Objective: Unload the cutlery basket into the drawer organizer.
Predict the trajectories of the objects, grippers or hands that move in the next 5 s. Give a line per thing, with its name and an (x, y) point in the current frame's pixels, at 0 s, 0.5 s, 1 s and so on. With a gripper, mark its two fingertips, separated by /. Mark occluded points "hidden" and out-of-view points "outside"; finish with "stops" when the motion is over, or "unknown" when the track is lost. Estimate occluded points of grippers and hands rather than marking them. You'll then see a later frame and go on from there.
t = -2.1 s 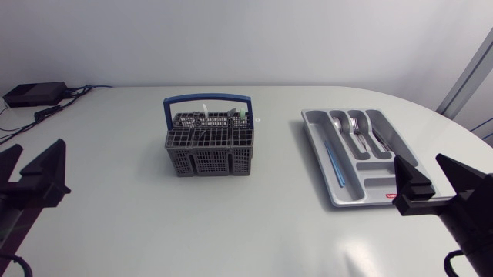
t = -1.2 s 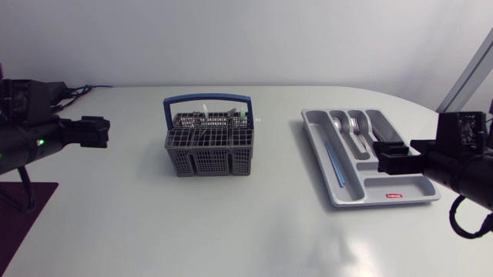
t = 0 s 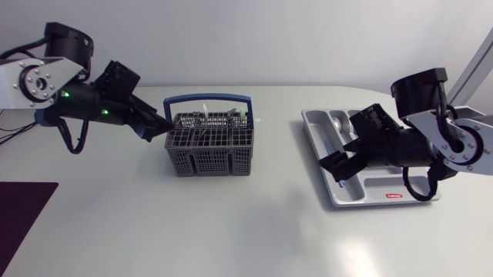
robot's left gripper: (158, 117)/(176, 133) (193, 133)/(206, 148) (200, 137)/(210, 148) (200, 141)/(205, 146) (203, 126)/(207, 130) (193, 134)/(204, 144) (201, 136)/(216, 148) (197, 134)/(210, 143) (198, 136)/(201, 138) (200, 137)/(201, 137) (204, 132)/(205, 132)
robot's right gripper: (317, 165)/(344, 150) (316, 165)/(342, 150) (317, 171)/(343, 156) (319, 174)/(345, 158) (320, 175)/(346, 159) (320, 179)/(346, 162) (323, 179)/(349, 162) stops

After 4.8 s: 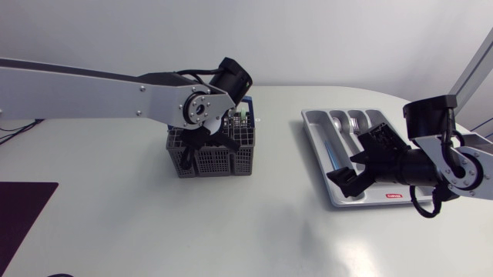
small metal spoon: hidden hidden hidden hidden (220, 109) (252, 125) (275, 125) (281, 129) (285, 132) (285, 134) (285, 138)
robot's left gripper: (202, 134)/(203, 135) (206, 124)/(206, 125) (210, 119)/(211, 119) (202, 98)/(203, 99) (204, 93)/(205, 94) (239, 115)/(240, 115) (262, 113)/(263, 113) (266, 119)/(266, 120) (271, 121)/(271, 121) (270, 122)/(271, 123) (262, 119)/(279, 125)
robot's right gripper: (326, 178)/(351, 161) (326, 178)/(351, 161) (325, 178)/(350, 161) (322, 178)/(346, 160) (313, 177)/(338, 148) (288, 170)/(311, 137) (270, 156)/(292, 128) (270, 144)/(284, 127) (273, 134)/(277, 128) (275, 134)/(277, 131) (273, 137)/(274, 135)

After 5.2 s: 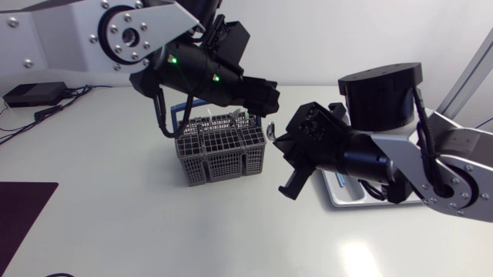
small metal spoon: (285, 141) (343, 155) (389, 167) (406, 175) (404, 183) (397, 191) stops
robot's left gripper: (252, 110)/(278, 117) (225, 91)/(256, 97) (204, 102)/(232, 112) (195, 120)/(220, 131) (196, 128)/(220, 139) (196, 128)/(220, 140) (184, 132)/(208, 143) (169, 144)/(180, 148) (169, 149)/(172, 150) (170, 145)/(174, 146) (171, 133)/(174, 134)
robot's right gripper: (274, 145)/(275, 143) (324, 159)/(325, 157) (376, 177)/(377, 175) (389, 185)/(389, 183) (395, 185)/(395, 183) (394, 196)/(392, 181) (364, 128)/(374, 97) (291, 101)/(293, 98) (256, 96)/(258, 95) (259, 113)/(260, 112) (264, 118)/(265, 117)

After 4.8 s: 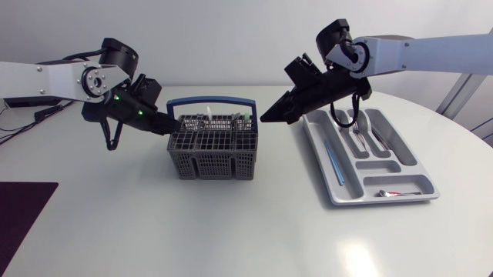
gray cutlery basket with blue handle: (213, 143) (212, 142) (215, 151) (219, 160) (220, 162) (220, 162) (220, 163) (219, 163) (219, 164) (219, 162) (221, 158)
white plastic spoon: (211, 128) (211, 127) (221, 136) (230, 144) (236, 147) (239, 147) (239, 147) (238, 150) (235, 158) (232, 164) (231, 164)
green plastic spoon: (246, 131) (246, 131) (243, 152) (239, 173) (239, 179) (240, 179) (239, 180) (234, 181) (209, 184) (191, 177) (188, 165)
small metal spoon: (235, 131) (235, 131) hidden hidden (237, 168) (237, 168) (237, 169) (233, 171) (214, 175) (201, 172) (198, 163)
robot's left gripper: (171, 135)/(174, 136) (171, 133)/(174, 134) (170, 129)/(173, 130) (189, 118)/(192, 119) (163, 106)/(166, 107) (166, 171)/(169, 174) (184, 213)/(186, 216) (189, 202)/(191, 205) (171, 189)/(173, 191) (174, 162)/(176, 164) (179, 143)/(183, 145)
robot's right gripper: (260, 122)/(261, 121) (263, 102)/(264, 101) (247, 120)/(248, 119) (226, 157)/(226, 156) (258, 129)/(259, 127) (256, 113)/(257, 112) (244, 108)/(245, 107) (240, 122)/(241, 121) (248, 136)/(249, 135) (259, 150)/(260, 149) (266, 155)/(267, 154)

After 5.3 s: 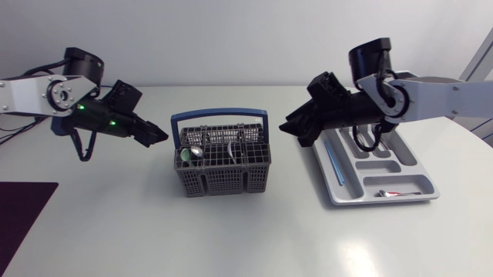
gray cutlery basket with blue handle: (223, 157) (223, 157) (223, 157) (223, 157) (223, 157) (223, 156) (227, 156) (231, 157) stops
white plastic spoon: (233, 162) (233, 162) (233, 162) (233, 162) (233, 161) (234, 159) (240, 148) (266, 129) (320, 115) (385, 153) (392, 179)
green plastic spoon: (190, 165) (190, 165) (190, 165) (190, 165) (190, 165) (190, 165) (196, 166) (201, 167) stops
small metal spoon: (200, 162) (200, 162) (200, 162) (200, 162) (200, 162) (201, 162) (207, 163) (211, 164) stops
robot's left gripper: (156, 135)/(169, 143) (143, 131)/(163, 149) (149, 136)/(169, 155) (149, 138)/(169, 157) (150, 138)/(169, 157) (150, 138)/(169, 157) (150, 139)/(170, 157) (157, 141)/(176, 161) (157, 141)/(176, 161) (164, 147)/(182, 167) (164, 147)/(182, 167)
robot's right gripper: (279, 129)/(286, 120) (257, 151)/(271, 130) (221, 143)/(240, 132) (224, 142)/(237, 138) (226, 152)/(233, 150) (227, 145)/(227, 145) (236, 139)/(236, 139) (256, 115)/(256, 115) (331, 97)/(331, 97) (400, 150)/(400, 150) (405, 170)/(405, 170)

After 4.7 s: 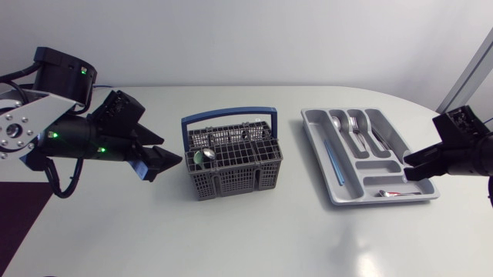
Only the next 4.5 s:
white plastic spoon: (396, 174) (389, 182) (390, 184) (391, 185) (391, 185) (391, 185) (391, 185) (391, 185) (391, 185) hidden
green plastic spoon: (203, 168) (203, 168) hidden hidden hidden hidden hidden (197, 146) (188, 129) (213, 129)
robot's left gripper: (164, 147)/(182, 167) (164, 147)/(183, 168) (171, 153)/(188, 174) (179, 156)/(194, 178) (188, 150)/(202, 165) (195, 156)/(199, 160) (198, 149)/(198, 150) (194, 137)/(194, 138) (178, 119)/(178, 119) (189, 106)/(189, 106)
robot's right gripper: (404, 161)/(404, 161) (402, 177)/(402, 177) (382, 185)/(388, 182) (377, 180)/(402, 167) (376, 176)/(406, 161) (379, 175)/(410, 160) (379, 177)/(409, 162) (372, 174)/(403, 155) (361, 167)/(393, 141) (324, 178)/(350, 141)

